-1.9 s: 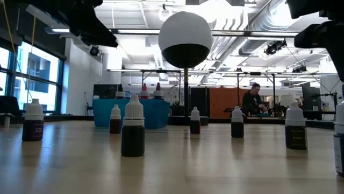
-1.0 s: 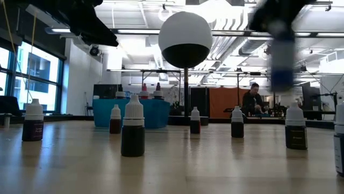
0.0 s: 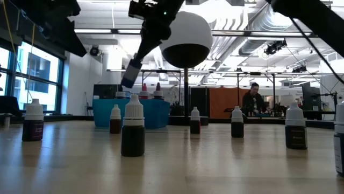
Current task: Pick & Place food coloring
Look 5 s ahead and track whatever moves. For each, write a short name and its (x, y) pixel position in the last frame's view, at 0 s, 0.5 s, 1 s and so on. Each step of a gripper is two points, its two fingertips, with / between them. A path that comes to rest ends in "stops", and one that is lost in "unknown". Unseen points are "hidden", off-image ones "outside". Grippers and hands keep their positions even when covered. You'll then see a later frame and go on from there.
large blue food coloring bottle: (133, 71) (138, 80) (136, 86) (134, 85) (137, 94) (128, 101) (135, 99) stops
robot's left gripper: (83, 55)/(86, 53) (84, 55)/(86, 53) (82, 65)/(85, 64) (71, 89)/(77, 89) (73, 89)/(79, 89) (72, 91)/(77, 90) (74, 89)/(79, 89) (80, 86)/(83, 83) (91, 61)/(91, 53) (89, 69)/(84, 59) (110, 91)/(106, 85)
robot's right gripper: (137, 58)/(137, 57) (142, 66)/(142, 66) (139, 73)/(139, 73) (139, 73)/(139, 72) (141, 81)/(141, 81) (140, 88)/(140, 86) (136, 71)/(136, 69) (180, 38)/(179, 41) (212, 100)/(207, 100) (226, 95)/(221, 96) (229, 78)/(225, 80)

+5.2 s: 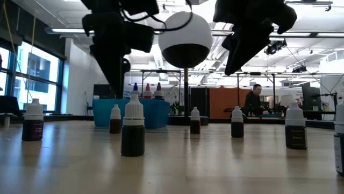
small red-label bottle with white cap: (195, 121) (195, 121) (195, 121) (195, 121) (195, 121) (195, 121) (195, 121) (195, 121) (195, 121) (195, 121) (184, 108)
robot's left gripper: (119, 97)/(116, 92) (117, 123)/(114, 122) (116, 129)/(115, 129) (134, 86)/(132, 86) (151, 95)/(151, 94) (152, 112)/(152, 112) (152, 116)/(151, 117) (134, 72)/(134, 69) (114, 21)/(115, 18) (95, 34)/(95, 32) (87, 46)/(86, 46)
robot's right gripper: (230, 73)/(226, 75) (236, 76)/(232, 78) (237, 77)/(233, 78) (237, 77)/(233, 78) (244, 75)/(240, 77) (244, 74)/(240, 76) (244, 74)/(240, 76) (234, 68)/(230, 70) (203, 86)/(200, 88) (191, 109)/(189, 110) (190, 124)/(188, 125)

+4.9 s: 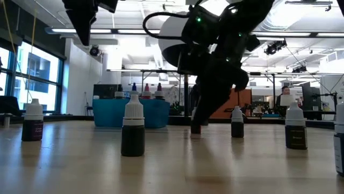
small red-label bottle with white cap: (196, 121) (140, 55) hidden hidden hidden hidden hidden hidden hidden hidden hidden
small dark violet bottle with white cap: (237, 122) (237, 122) (237, 122) (237, 122) (237, 122) (237, 122) (234, 121) (207, 125) (179, 125) (166, 106) (153, 86)
robot's left gripper: (87, 46)/(86, 45) (88, 46)/(87, 46) (88, 46)/(88, 46) (88, 46)/(88, 46) (92, 45)/(92, 46) (99, 45)/(99, 45) stops
robot's right gripper: (193, 127)/(191, 127) (134, 59)/(136, 60) (148, 108)/(150, 108) (147, 109)/(150, 108) (203, 49)/(202, 52) (242, 99)/(239, 102) (240, 134)/(238, 135) (215, 119)/(215, 119) (191, 105)/(188, 106) (178, 136)/(174, 135) (141, 85)/(141, 85)

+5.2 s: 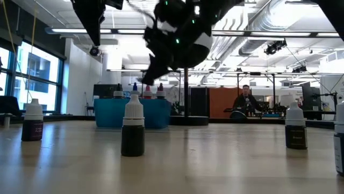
small purple-label bottle with white cap: (33, 121) (33, 121) (33, 121) (33, 121) (33, 121) (42, 120) (96, 87) hidden hidden hidden hidden
robot's left gripper: (98, 45)/(97, 45) (99, 45)/(98, 45) (80, 40)/(80, 40) (71, 44)/(62, 29) (44, 97)/(20, 89) (45, 131)/(27, 130) (99, 92)/(93, 93) (141, 86)/(141, 86) (134, 98)/(134, 98) (140, 94)/(140, 94) (138, 97)/(138, 95)
robot's right gripper: (142, 82)/(144, 83) (147, 97)/(149, 96) (176, 54)/(176, 54) (188, 74)/(187, 76) (180, 68)/(180, 71) (179, 65)/(178, 68) (178, 65)/(178, 68) (178, 61)/(177, 65) (177, 60)/(176, 64) (157, 45)/(148, 58) (110, 121)/(103, 125)

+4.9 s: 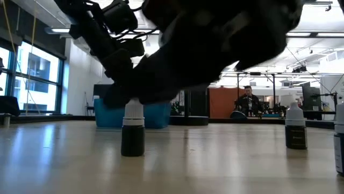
small dark green bottle with white cap: (133, 127) (129, 125) (138, 57) hidden hidden hidden hidden hidden hidden hidden hidden
small brown-label bottle with white cap: (296, 127) (296, 127) (296, 127) (296, 127) (296, 127) (296, 127) (296, 127) (296, 127) (233, 103) (171, 79) (145, 80)
robot's left gripper: (138, 96)/(139, 95) (138, 92)/(139, 90) (131, 48)/(132, 43) (123, 43)/(124, 39) (122, 48)/(123, 44) (121, 49)/(122, 45) (122, 48)/(124, 43) (122, 48)/(124, 43) (122, 48)/(124, 43) (122, 47)/(124, 43) (118, 52)/(119, 48)
robot's right gripper: (113, 93)/(105, 102) (98, 135)/(98, 136) (120, 51)/(122, 52) (134, 90)/(136, 91) (157, 35)/(158, 39) (307, 26)/(279, 39) (294, 71)/(272, 79) (297, 114)/(273, 117) (233, 123)/(228, 124) (133, 53)/(135, 53) (131, 90)/(133, 90)

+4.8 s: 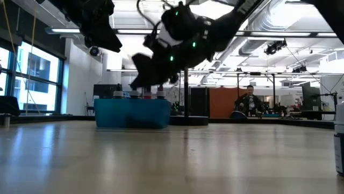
large dark teal food coloring bottle: hidden hidden hidden hidden hidden hidden hidden (89, 66) (112, 77) hidden hidden
robot's left gripper: (119, 51)/(121, 46) (117, 52)/(119, 49) (82, 30)/(68, 16) (49, 50)/(19, 35) outside outside outside (79, 73)/(70, 71) (121, 75)/(119, 75) (120, 104)/(120, 104) (121, 111)/(119, 113)
robot's right gripper: (130, 85)/(132, 85) (131, 92)/(134, 92) (127, 73)/(132, 73) (132, 67)/(137, 68) (128, 64)/(133, 66) (126, 62)/(131, 64) (126, 62)/(131, 64) (142, 44)/(146, 46) (181, 47)/(183, 49) (186, 46)/(185, 51) (230, 39)/(219, 50)

